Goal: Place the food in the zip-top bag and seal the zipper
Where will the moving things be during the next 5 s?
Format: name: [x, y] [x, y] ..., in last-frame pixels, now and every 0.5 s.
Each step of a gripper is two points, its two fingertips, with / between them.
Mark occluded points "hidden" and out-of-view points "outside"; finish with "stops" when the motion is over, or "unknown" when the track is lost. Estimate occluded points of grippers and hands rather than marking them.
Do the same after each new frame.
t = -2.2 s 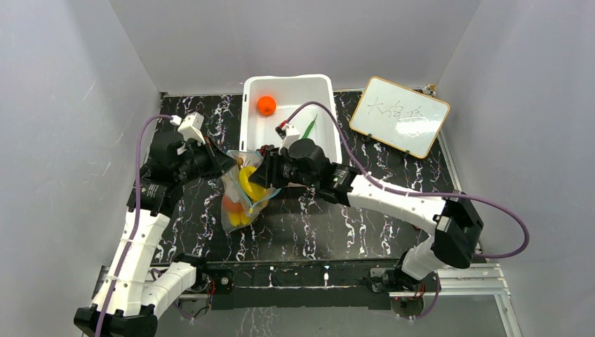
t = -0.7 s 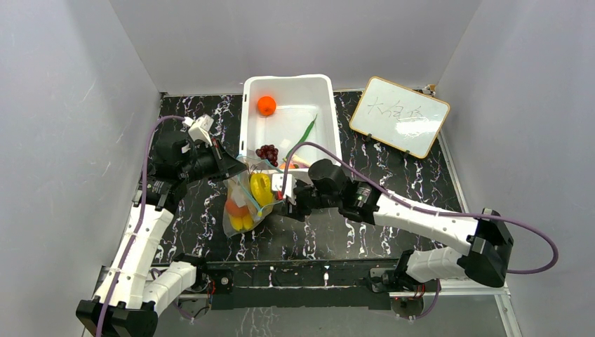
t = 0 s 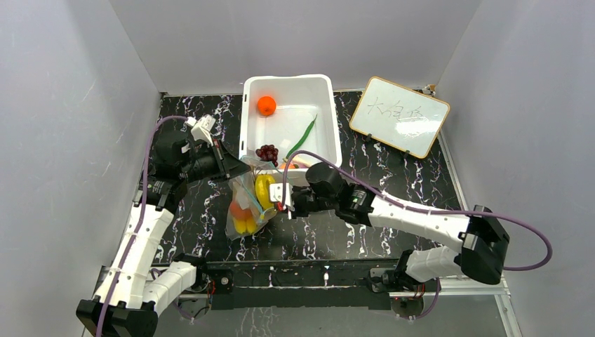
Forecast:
clear zip-top bag with blue zipper: [252, 198] [270, 219] [279, 214] [291, 216] [294, 220] [297, 224] [296, 227] [288, 226] stops
yellow star fruit: [265, 191] [283, 201] [314, 201] [321, 216] [321, 221] [322, 228] [321, 234] [317, 226] stops
yellow bell pepper: [252, 220] [276, 226] [281, 219] [284, 220] [284, 224] [285, 227] [284, 231] [281, 234] stops
yellow banana: [241, 223] [264, 251] [263, 233] [266, 229] [267, 232] [268, 234] [268, 237] [261, 240] stops
orange-red peach: [240, 210] [261, 238] [268, 218] [274, 212] [275, 215] [276, 218] [275, 220] [268, 224] stops
robot's left gripper: [251, 167]/[251, 167] [255, 159]/[262, 159] [260, 156]/[266, 161] [266, 183]/[268, 193] [276, 192]/[275, 204] [291, 200]/[287, 215] [286, 194]/[281, 216] [287, 202]/[284, 214] [282, 207]/[282, 207] stops
robot's right gripper: [273, 209]/[273, 209] [277, 204]/[277, 204] [278, 194]/[278, 194] [285, 205]/[285, 205] [286, 216]/[286, 216] [287, 221]/[287, 221] [288, 227]/[288, 227] [287, 226]/[287, 226] [285, 221]/[287, 207] [277, 199]/[282, 184] [275, 203]/[277, 197]

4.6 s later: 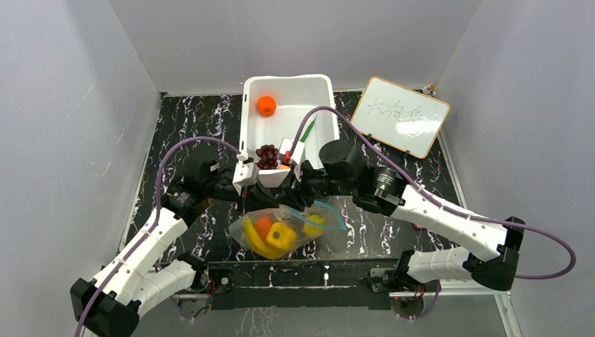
robot's left gripper: [281, 205]/[281, 205] [280, 207]/[280, 207] [279, 196]/[277, 218] [283, 203]/[282, 207] [281, 204]/[281, 204] [280, 203]/[280, 203] [279, 202]/[279, 202] [279, 204]/[279, 204] stops
robot's right gripper: [275, 200]/[277, 190] [277, 203]/[277, 202] [281, 203]/[281, 203] [279, 206]/[279, 206] [280, 201]/[280, 200] [283, 200]/[284, 199] [289, 200]/[290, 196] [292, 205]/[294, 192] [288, 201]/[288, 200] [288, 205]/[288, 205] [286, 206]/[286, 206]

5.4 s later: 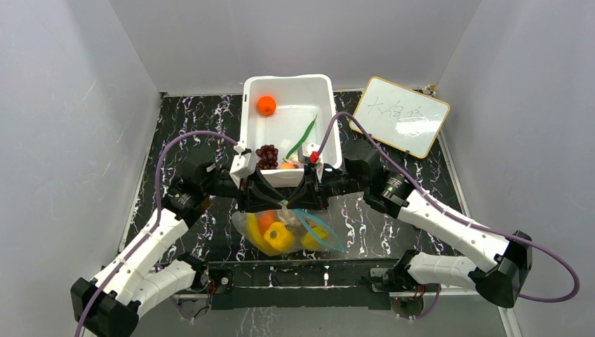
clear zip-top bag with blue zipper: [287, 231] [289, 230] [291, 229] [293, 231] [290, 228] [288, 226] [291, 225] [294, 223] [291, 223] [284, 218] [278, 211]
yellow star fruit: [314, 238] [315, 239] [316, 240] [315, 244] [315, 238] [317, 230] [319, 227] [321, 224] [319, 224] [314, 218] [308, 211]
yellow bell pepper: [279, 236] [280, 235] [280, 234] [280, 235] [279, 235] [282, 234] [285, 232] [287, 231] [286, 230] [279, 226] [274, 219]
yellow banana: [258, 237] [260, 237] [261, 236] [263, 237] [261, 236] [260, 235] [264, 235] [266, 235] [263, 233] [258, 230] [253, 226]
orange-red peach: [268, 221] [269, 220] [270, 219] [272, 221] [270, 221] [268, 221] [272, 220] [274, 220] [272, 218] [265, 214] [260, 208]
robot's left gripper: [284, 200]/[283, 206] [283, 202]/[283, 202] [281, 196]/[281, 196] [286, 195]/[284, 210] [286, 201]/[286, 201] [282, 197]/[282, 197] [282, 191]/[282, 204] [284, 199]/[283, 206] [283, 198]/[283, 198] [276, 189]/[276, 189] [260, 179]/[260, 179]
robot's right gripper: [286, 205]/[286, 205] [286, 203]/[286, 203] [294, 205]/[294, 205] [292, 205]/[292, 205] [288, 203]/[288, 203] [292, 204]/[292, 204] [292, 204]/[292, 204] [288, 204]/[288, 204] [288, 202]/[288, 202] [294, 198]/[294, 198] [300, 197]/[300, 197]

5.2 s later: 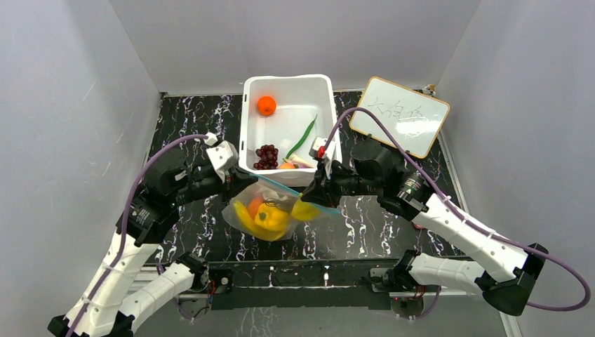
clear zip-top bag with blue zipper: [275, 209] [264, 195] [265, 190] [255, 186] [230, 184] [221, 185] [210, 179] [199, 172] [195, 170] stops
yellow star fruit: [306, 209] [294, 197] [294, 189] [282, 188] [252, 189] [241, 182] [228, 173] [215, 164] [210, 161] stops
yellow bell pepper: [271, 217] [262, 205] [262, 199] [250, 194] [220, 190] [213, 193] [201, 186] [189, 179] stops
yellow banana: [251, 224] [245, 212] [245, 207] [234, 202] [206, 200] [203, 207] [195, 202] [186, 197] stops
orange-red peach: [258, 206] [249, 195] [250, 190] [240, 184] [214, 177] [205, 182] [194, 178] [184, 175] [179, 173] hidden hidden
robot's left gripper: [257, 176]/[257, 176] [237, 162]/[237, 162] [232, 157]/[232, 157] [231, 152]/[231, 152] [207, 148]/[207, 148] [187, 149]/[187, 149] [172, 145]/[172, 145] [157, 134]/[160, 134] [159, 123]/[189, 121] [205, 134]/[232, 137] [227, 144]/[250, 148]
robot's right gripper: [302, 197]/[302, 196] [312, 195]/[312, 195] [322, 191]/[322, 191] [316, 189]/[325, 181] [312, 188]/[334, 172] [316, 185]/[338, 169] [315, 187]/[337, 170] [311, 191]/[332, 174] [307, 188]/[329, 174] [313, 170]/[340, 169] [330, 148]/[359, 151]

